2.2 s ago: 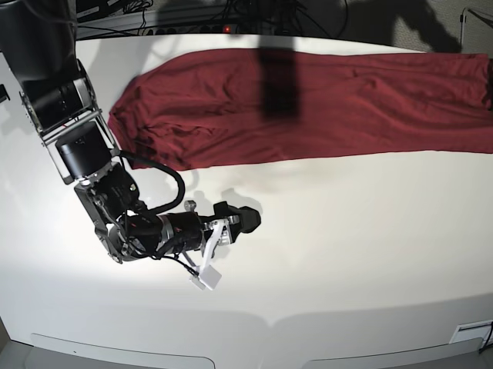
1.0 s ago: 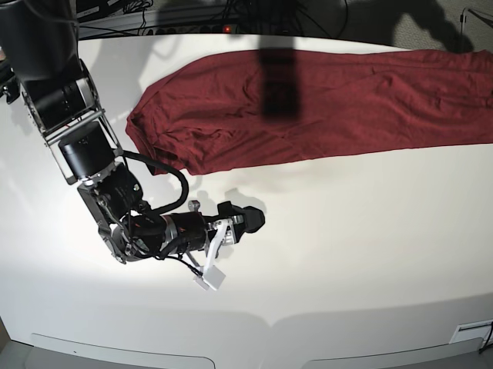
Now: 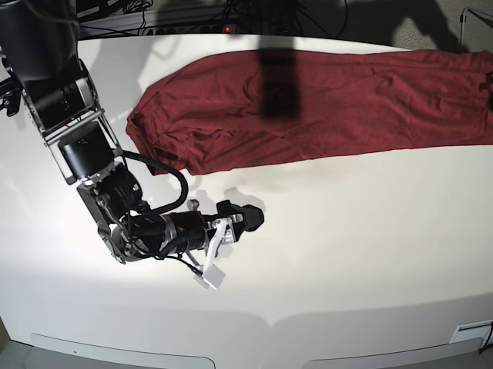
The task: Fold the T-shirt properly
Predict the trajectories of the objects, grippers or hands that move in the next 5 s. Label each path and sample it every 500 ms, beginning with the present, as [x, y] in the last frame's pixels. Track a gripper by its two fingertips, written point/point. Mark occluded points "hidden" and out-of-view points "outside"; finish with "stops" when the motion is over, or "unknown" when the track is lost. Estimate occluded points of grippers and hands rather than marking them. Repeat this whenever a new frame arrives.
dark red T-shirt: [310, 105] [308, 105] [309, 106] [321, 107] [305, 108] [292, 108] [289, 109] stops
right gripper: outside [487, 113]/[491, 117] [485, 112]/[489, 115] outside [430, 129]/[435, 133] [371, 131]/[375, 135] [354, 136]/[362, 142] [366, 124]/[383, 132] [369, 96]/[394, 103] [306, 72]/[326, 83] [339, 103]/[362, 116]

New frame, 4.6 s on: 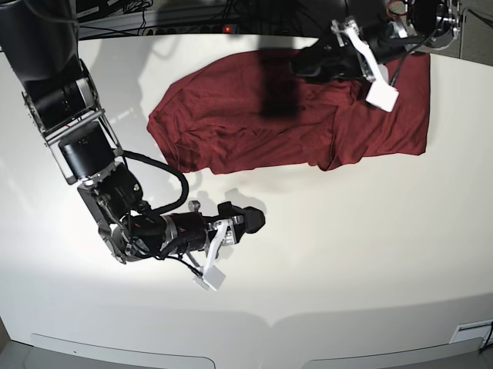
dark red T-shirt: [288, 109] [288, 109] [288, 109] [276, 106] [283, 106] [291, 106] [291, 106] [291, 106] [292, 107] [290, 109] [262, 125]
left gripper: [260, 214]/[260, 220] [260, 214]/[261, 220] [260, 214]/[261, 220] [260, 216]/[261, 221] [261, 210]/[262, 215] [250, 211]/[250, 216] [222, 190]/[223, 195] [189, 150]/[190, 156] [170, 122]/[172, 128] [189, 130]/[191, 136] [179, 154]/[181, 159]
right gripper: [292, 67]/[310, 79] [350, 112]/[375, 125] [360, 106]/[384, 111] [327, 91]/[350, 95] [348, 98]/[370, 102] [354, 110]/[374, 117] [358, 114]/[377, 122] [381, 116]/[401, 123] [399, 117]/[419, 123] [400, 115]/[420, 120] [400, 114]/[421, 119]

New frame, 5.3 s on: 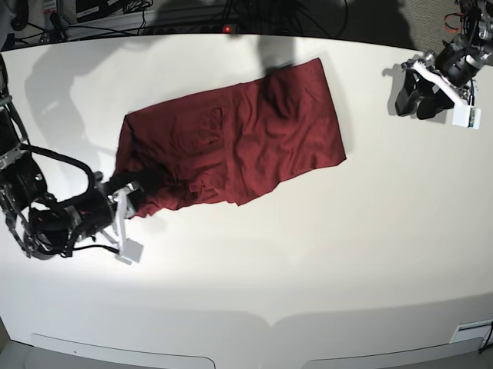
dark red T-shirt: [234, 140] [263, 130] [282, 131] [285, 129] [287, 129] [289, 129] [290, 129] [290, 129] [285, 130] [272, 133] [258, 135]
left gripper: [160, 174]/[163, 179] [259, 160]/[261, 165] [334, 140]/[336, 145] [355, 130]/[358, 136] [336, 155]/[348, 162] [307, 189]/[331, 198] [277, 213]/[307, 224] [274, 204]/[300, 215] [268, 182]/[292, 192] [248, 166]/[260, 174] [228, 150]/[229, 155]
right gripper: [400, 114]/[421, 118] [400, 114]/[421, 118] [400, 114]/[421, 118] [400, 114]/[421, 118] [395, 118]/[416, 121] [390, 122]/[410, 125] [370, 125]/[388, 127] [318, 103]/[336, 106] [286, 87]/[306, 93] [297, 106]/[315, 110] [308, 125]/[325, 128]

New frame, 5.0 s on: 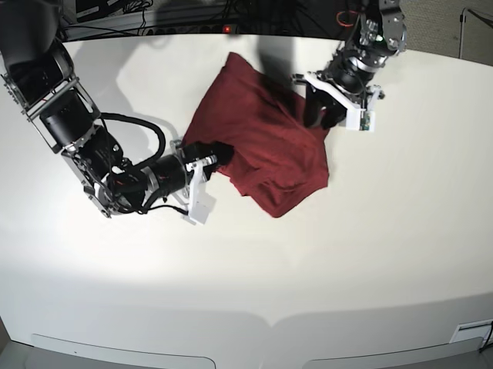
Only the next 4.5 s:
dark red T-shirt: [258, 135] [278, 124] [310, 127] [325, 132] stops
left gripper: [228, 150]/[229, 155] [258, 117]/[259, 122] [298, 113]/[299, 118] [280, 113]/[281, 118] [219, 102]/[220, 107] [158, 91]/[159, 96] [123, 29]/[124, 34] outside outside outside
right gripper: [308, 125]/[325, 128] [346, 155]/[363, 157] [374, 175]/[391, 177] [394, 153]/[411, 155] [414, 107]/[430, 110] [433, 61]/[449, 64] outside outside outside outside

